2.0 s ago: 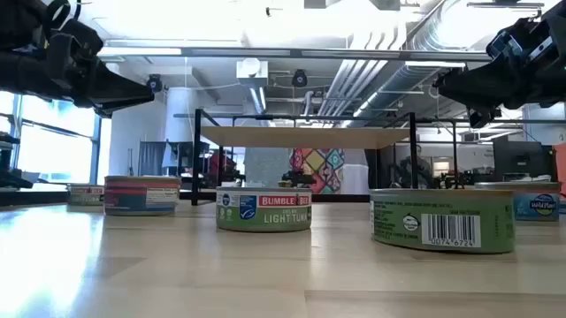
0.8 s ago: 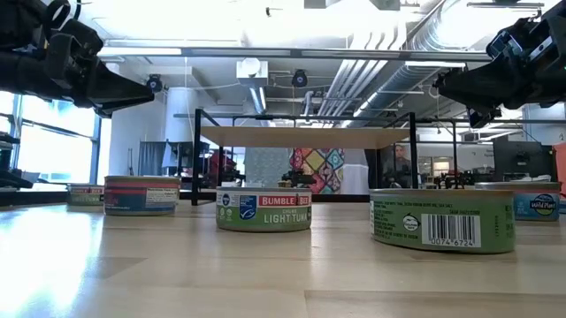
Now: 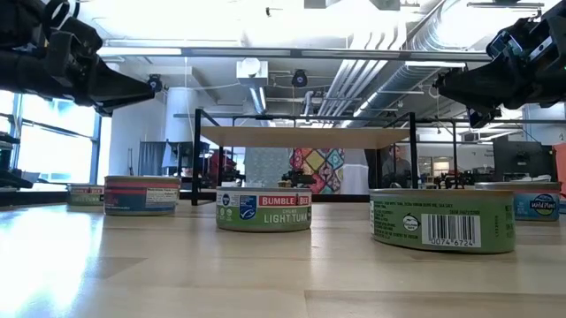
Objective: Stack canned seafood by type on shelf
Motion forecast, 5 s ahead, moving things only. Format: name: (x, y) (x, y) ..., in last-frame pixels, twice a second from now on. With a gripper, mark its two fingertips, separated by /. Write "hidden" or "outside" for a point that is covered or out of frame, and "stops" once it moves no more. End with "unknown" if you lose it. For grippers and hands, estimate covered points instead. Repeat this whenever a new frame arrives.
red and blue seafood can: (142, 195) (142, 195) (145, 195) (147, 195) (156, 195) (185, 194) (209, 163) (253, 94) (262, 93) (242, 118) (243, 120)
robot's left gripper: (153, 97)/(151, 94) (104, 54)/(90, 51) (151, 120)/(131, 125) (166, 174)/(145, 193) (158, 198)/(152, 206) (186, 172)/(186, 173) (214, 135)/(214, 135) (263, 62)/(263, 62) (271, 80)/(271, 80) (255, 109)/(255, 109) (259, 99)/(266, 101)

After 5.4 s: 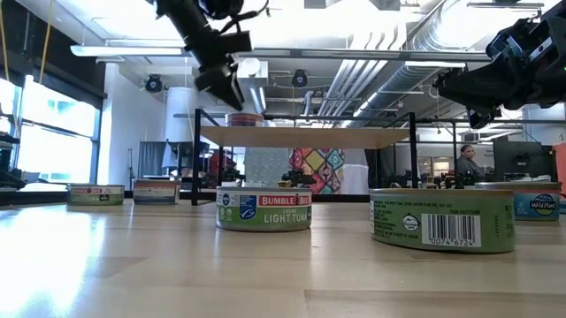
red and blue seafood can: (244, 122) (244, 122) (244, 122) (255, 122) (257, 122) (252, 123) (245, 124) stops
robot's left gripper: (241, 103)/(237, 111) (237, 114)/(235, 117) (242, 113)/(242, 113) (251, 101)/(253, 103) (253, 121)/(252, 124) (252, 122)/(252, 123) (248, 123)/(248, 123) (244, 115)/(245, 118) (242, 102)/(244, 104) (263, 76)/(264, 77) (255, 68)/(255, 68)

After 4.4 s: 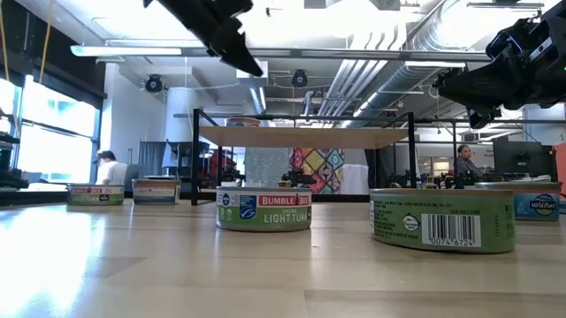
green Bumble Bee tuna can: (264, 209) (264, 209) (264, 209) (264, 209) (264, 209) (266, 207) (268, 205) (268, 204) (264, 202) (266, 195) (268, 189)
green can with barcode: (442, 221) (442, 221) (442, 221) (442, 221) (440, 220) (432, 219) (425, 218) stops
robot's left gripper: (259, 76)/(261, 77) (259, 69)/(259, 69) (220, 79)/(220, 78) (215, 124)/(214, 125) (252, 189)/(251, 193) (235, 146)/(233, 149) (227, 154)/(226, 158) (227, 145)/(226, 149) (233, 193)/(232, 199) (216, 161)/(215, 168) (219, 143)/(216, 150)
robot's right gripper: (444, 87)/(439, 93) (444, 87)/(439, 93) (452, 26)/(445, 35) (402, 81)/(391, 91) (343, 109)/(321, 114) (278, 175)/(261, 164) (271, 208)/(265, 201) (270, 153)/(265, 149) (292, 211)/(275, 195) (279, 201)/(278, 200) (279, 184)/(279, 184)

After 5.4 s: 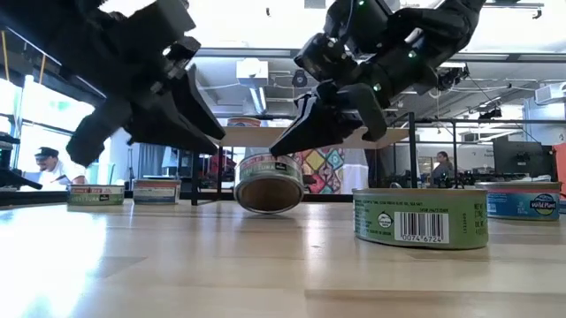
green Bumble Bee tuna can: (269, 184) (270, 184) (271, 183) (274, 182) (275, 181) (278, 177) (287, 148) (296, 108) (299, 123) stops
robot's left gripper: (224, 139)/(217, 153) (245, 162)/(238, 187) (264, 173)/(262, 193) (263, 173)/(263, 186) (268, 171)/(268, 183) (263, 151)/(263, 173) (201, 86)/(203, 100) stops
robot's right gripper: (273, 153)/(273, 153) (272, 152)/(272, 152) (271, 151)/(271, 151) (280, 113)/(270, 112) (288, 177)/(277, 157) (285, 174)/(281, 165) (287, 79)/(286, 73) (297, 111)/(297, 105) (299, 114)/(299, 105) (295, 109)/(297, 110) (293, 121)/(293, 121)

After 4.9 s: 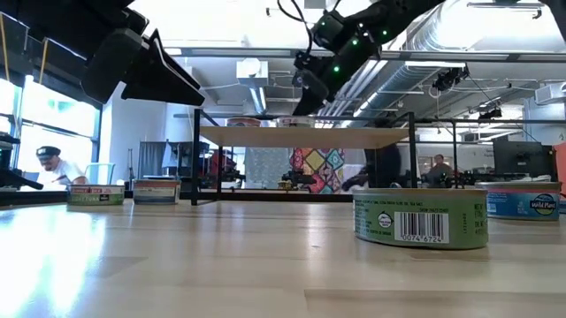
robot's right gripper: (293, 122)/(294, 122) (297, 120)/(297, 120) (295, 121)/(295, 121) (295, 118)/(296, 118) (299, 124)/(299, 124) (296, 103)/(296, 103) (304, 124)/(304, 124) (300, 128)/(300, 128) (305, 125)/(305, 125) (303, 110)/(303, 110) (314, 100)/(314, 100)

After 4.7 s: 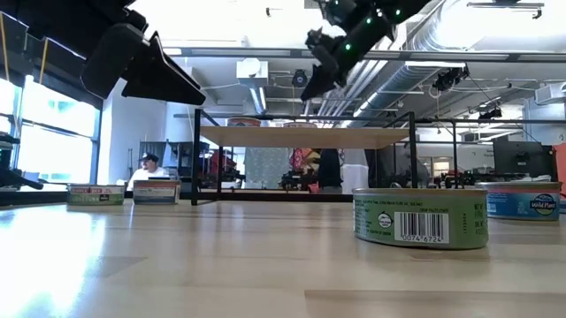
green can with barcode: (421, 218) (421, 218) (421, 218) (421, 218) (421, 218) (403, 216) (380, 214) (365, 210) (328, 197) (317, 188) (317, 187)
robot's left gripper: (199, 89)/(203, 100) (200, 91)/(205, 101) (220, 109)/(226, 117) (223, 111)/(229, 120) (229, 106)/(235, 113) (231, 104)/(238, 110) (231, 104)/(238, 109) (230, 102)/(235, 108) (249, 113)/(250, 133) (253, 115)/(254, 134) (275, 160)/(271, 182)
robot's right gripper: (301, 99)/(301, 99) (349, 102)/(349, 102) (505, 90)/(504, 90) outside/(560, 123) (529, 84)/(480, 93) (501, 194)/(442, 179) (438, 230)/(420, 221) (395, 199)/(394, 198) (345, 176)/(345, 176) (321, 141)/(321, 141) (316, 145)/(316, 145)

